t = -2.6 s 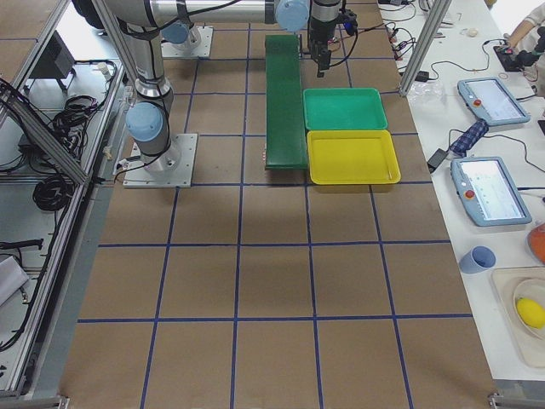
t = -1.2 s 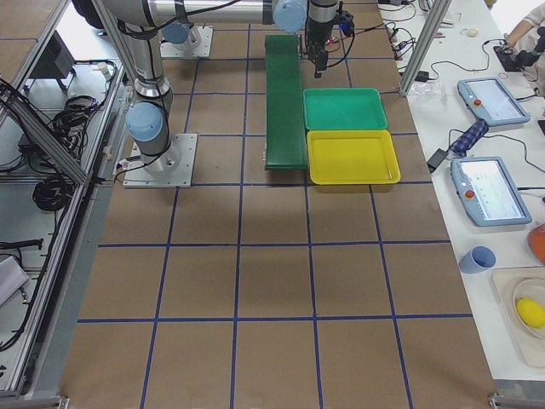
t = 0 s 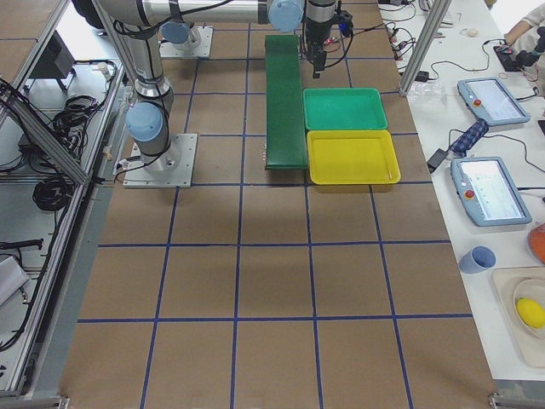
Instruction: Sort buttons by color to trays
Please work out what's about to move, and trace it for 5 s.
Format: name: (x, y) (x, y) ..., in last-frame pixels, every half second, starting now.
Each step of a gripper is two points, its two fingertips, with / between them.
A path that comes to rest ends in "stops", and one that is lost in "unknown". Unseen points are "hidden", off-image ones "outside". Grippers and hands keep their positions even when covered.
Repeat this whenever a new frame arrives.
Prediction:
robot's left gripper: outside outside outside outside outside outside outside/(320, 2) outside/(320, 5) outside/(321, 7) stops

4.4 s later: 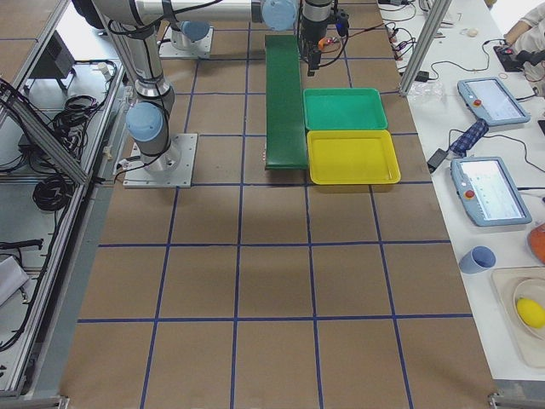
orange cylinder with white print: hidden hidden hidden hidden hidden hidden (289, 28) (286, 35) (284, 38) (283, 41) (283, 43)
robot's left gripper: (314, 0)/(321, 8) (313, 3)/(320, 11) (315, 3)/(321, 11) outside/(324, 4) outside/(323, 5) (302, 15)/(301, 23) (291, 22)/(289, 30) (288, 30)/(286, 38) (286, 30)/(284, 39) (290, 23)/(288, 32) (311, 12)/(309, 23)

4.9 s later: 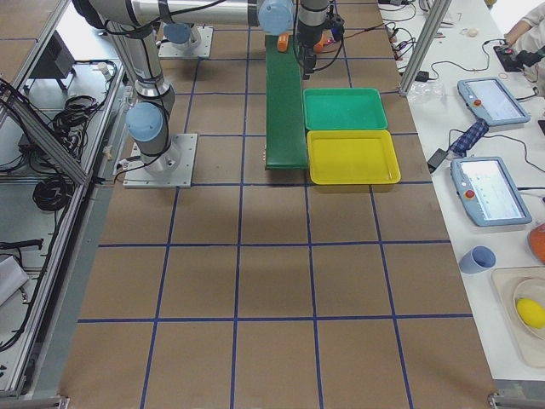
orange cylinder with white print: (283, 43) (283, 45) (283, 47) (283, 52) hidden hidden hidden (284, 59) hidden hidden hidden
plain orange cylinder: (319, 43) (319, 43) (319, 43) hidden hidden hidden hidden (319, 43) (309, 39) (298, 33) (287, 30)
robot's left gripper: (308, 13)/(306, 23) (322, 17)/(320, 29) (331, 28)/(331, 39) (328, 34)/(329, 44) (325, 37)/(326, 46) (323, 39)/(322, 48) (322, 39)/(319, 49) (323, 39)/(320, 48) (323, 31)/(321, 39) (305, 22)/(305, 30) (290, 28)/(290, 35)
robot's right gripper: (301, 61)/(305, 79) (301, 59)/(306, 76) (294, 61)/(298, 79) (294, 73)/(299, 91) (290, 90)/(304, 106) (284, 121)/(304, 132) (284, 142)/(307, 145) (276, 138)/(299, 138) (273, 132)/(297, 130) (275, 127)/(297, 124) (276, 126)/(298, 123)

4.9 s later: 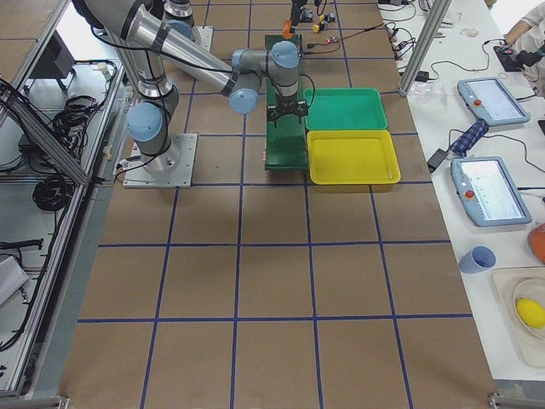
plain orange cylinder: (288, 29) (285, 33) (283, 38) (283, 40) (283, 42) (283, 44) (283, 47) hidden hidden hidden hidden
yellow push button: (318, 27) (318, 27) (318, 27) (318, 27) (318, 27) (318, 27) (318, 27) (318, 27) (318, 27) (318, 27) (312, 19)
robot's left gripper: (291, 27)/(291, 34) (286, 32)/(286, 40) (286, 30)/(286, 38) (295, 12)/(296, 21) outside/(310, 3) (312, 1)/(316, 9) (319, 8)/(323, 17) (319, 16)/(325, 24) (318, 22)/(325, 30) (319, 28)/(323, 32) (321, 21)/(323, 23)

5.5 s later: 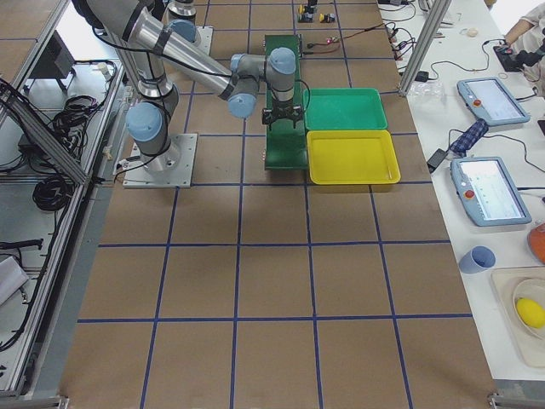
orange cylinder with white print: hidden hidden (285, 115) (285, 118) (285, 121) (285, 124) (286, 127) (286, 130) (285, 133) (284, 137) (284, 141)
yellow push button: (305, 10) (289, 21) (286, 26) (286, 31) (286, 35) (285, 39) (285, 41) (285, 44) (286, 47) (286, 49) (287, 51)
robot's left gripper: (309, 14)/(311, 16) (291, 26)/(291, 29) (289, 31)/(289, 34) (290, 34)/(290, 37) (289, 31)/(289, 37) (291, 9)/(291, 17) outside outside/(301, 4) outside/(302, 7) stops

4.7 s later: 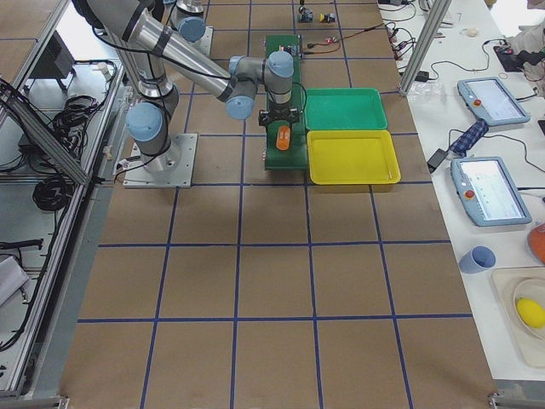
orange cylinder with white print: (284, 138) (284, 142) (284, 146) (284, 149) (284, 154) (281, 164) (278, 179) (274, 190) (270, 195) stops
yellow push button: (286, 49) (287, 52) (288, 54) (289, 57) (289, 60) (290, 63) (290, 66) (290, 69) (290, 72) (290, 75) (290, 78)
yellow push button: (327, 18) (327, 18) (327, 18) (327, 18) (327, 18) (328, 17) (330, 17) (327, 15) (320, 12) (309, 15) (296, 24)
robot's left gripper: outside/(302, 8) (305, 2)/(305, 11) (312, 8)/(312, 17) (318, 9)/(318, 18) (324, 13)/(324, 22) (326, 17)/(326, 25) (326, 23)/(326, 26) (329, 19)/(329, 22) (321, 14)/(321, 17) (304, 17)/(304, 21) (292, 26)/(292, 30)
robot's right gripper: (267, 131)/(289, 129) (267, 131)/(289, 129) (267, 129)/(289, 127) (268, 126)/(289, 124) (269, 118)/(290, 115) (270, 112)/(291, 109) (270, 109)/(291, 106) (271, 105)/(292, 101) (271, 103)/(292, 100) (271, 102)/(292, 98) (272, 109)/(292, 105)

